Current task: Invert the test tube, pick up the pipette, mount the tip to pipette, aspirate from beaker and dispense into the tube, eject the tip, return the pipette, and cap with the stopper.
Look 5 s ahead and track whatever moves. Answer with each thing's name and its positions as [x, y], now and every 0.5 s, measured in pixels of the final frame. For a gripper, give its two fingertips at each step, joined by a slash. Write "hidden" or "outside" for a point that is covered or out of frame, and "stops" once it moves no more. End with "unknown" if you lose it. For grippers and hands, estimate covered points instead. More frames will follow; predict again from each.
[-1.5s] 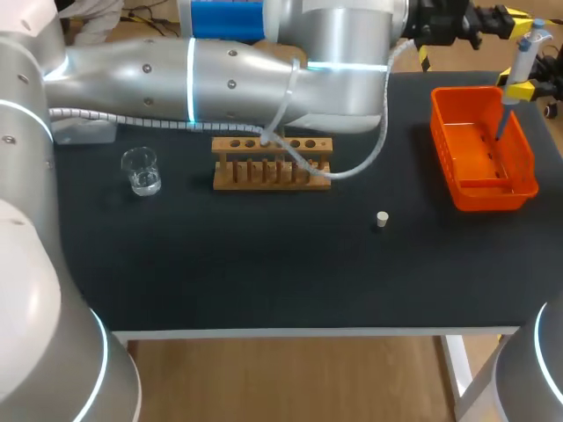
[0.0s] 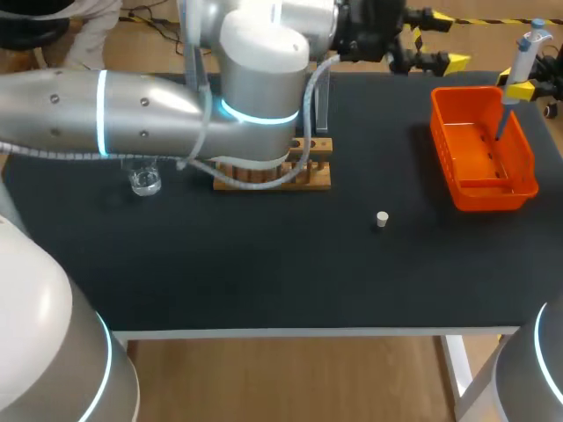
white and blue pipette: [521, 73] [521, 73] [521, 73] [521, 73] [521, 73] [521, 73] [521, 73] [521, 73] [517, 72] [499, 77] [471, 94]
robot's left gripper: [453, 27]/[466, 60] [433, 38]/[448, 71] [416, 43]/[434, 77] [362, 67]/[380, 103] [318, 78]/[333, 115] [299, 81]/[313, 115] [303, 87]/[317, 119] stops
robot's right gripper: [504, 90]/[497, 82] [504, 90]/[497, 82] [504, 90]/[497, 82] [504, 90]/[497, 82] [504, 90]/[497, 82] [504, 90]/[497, 82] [504, 90]/[497, 82] [504, 90]/[497, 82] [505, 87]/[497, 78] [468, 106]/[460, 97] [426, 129]/[420, 119]

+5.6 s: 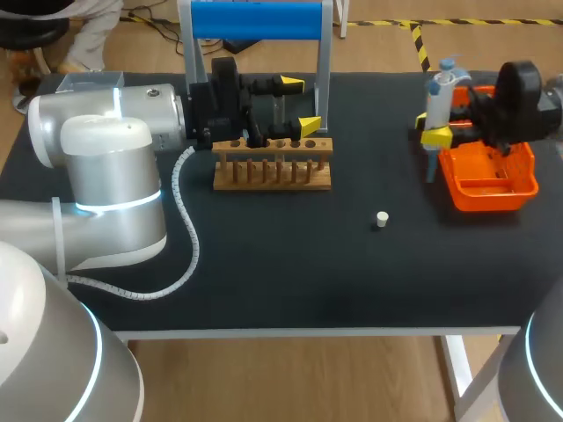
white and blue pipette: [438, 114] [384, 115] [348, 123] [330, 121] [317, 117] [309, 115] stops
robot's left gripper: [305, 86]/[320, 118] [305, 86]/[320, 118] [305, 86]/[320, 118] [305, 86]/[320, 118] [305, 86]/[320, 118] [305, 86]/[320, 118] [305, 86]/[320, 118] [306, 88]/[319, 116] [310, 96]/[314, 105] stops
robot's right gripper: [416, 136]/[411, 126] [362, 134]/[358, 125] [331, 142]/[327, 132] [313, 141]/[309, 132] [297, 134]/[294, 125] [291, 132]/[288, 123] [288, 130]/[285, 121] [286, 129]/[284, 120] [285, 131]/[284, 122] [308, 138]/[302, 112] [360, 107]/[358, 77]

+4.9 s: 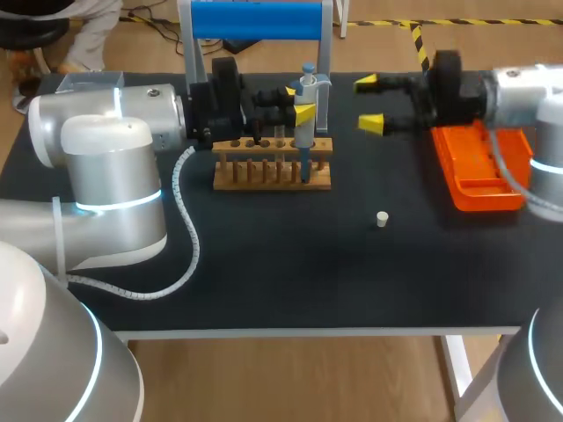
white and blue pipette: [305, 116] [305, 116] [305, 116] [305, 116] [302, 115] [246, 102] [199, 63] [192, 47] [194, 37] [196, 30] [201, 31]
robot's left gripper: [310, 97]/[315, 106] [310, 97]/[315, 106] [310, 97]/[315, 106] [310, 97]/[315, 106] [310, 97]/[315, 106] [246, 86]/[252, 93] [192, 46]/[200, 51] [199, 14]/[207, 18] [204, 12]/[212, 16] [195, 10]/[204, 12] [198, 14]/[208, 15]
robot's right gripper: [356, 119]/[352, 88] [337, 63]/[341, 36] [311, 50]/[317, 25] stops

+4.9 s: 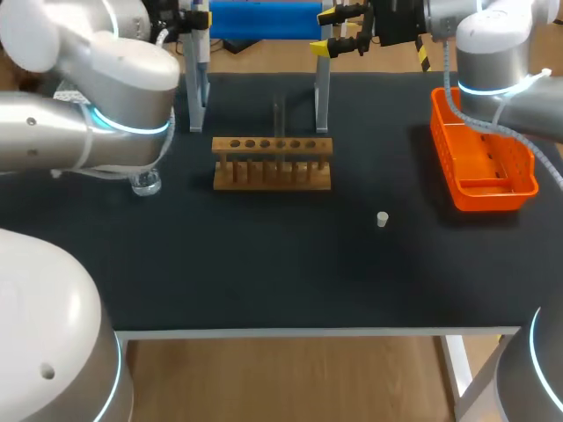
robot's left gripper: [199, 14]/[209, 16] [200, 9]/[210, 10] [203, 7]/[213, 7] [203, 14]/[213, 14] [204, 17]/[214, 16] [201, 13]/[212, 13] [202, 14]/[212, 13] [203, 17]/[213, 16] [198, 18]/[221, 17] [194, 7]/[233, 6] [195, 10]/[229, 21]

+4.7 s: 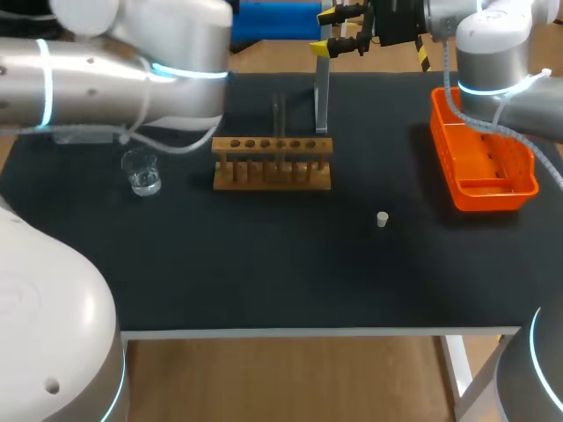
robot's left gripper: [195, 2]/[234, 6] [201, 17]/[230, 32] [204, 18]/[223, 35] [235, 44]/[246, 67] [251, 62]/[263, 90] [252, 64]/[264, 92] [274, 81]/[281, 110] [290, 88]/[293, 116] [289, 97]/[294, 125] [289, 102]/[293, 130] [290, 100]/[294, 130]

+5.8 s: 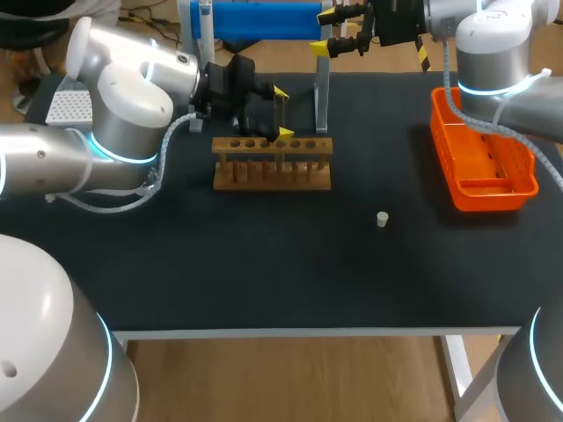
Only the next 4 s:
robot's right gripper: [308, 48]/[314, 22] [360, 81]/[365, 55] [436, 138]/[440, 113] [447, 145]/[453, 118] [443, 172]/[450, 144] [431, 193]/[439, 164] [426, 202]/[435, 173] [408, 216]/[420, 187] [390, 222]/[402, 194]

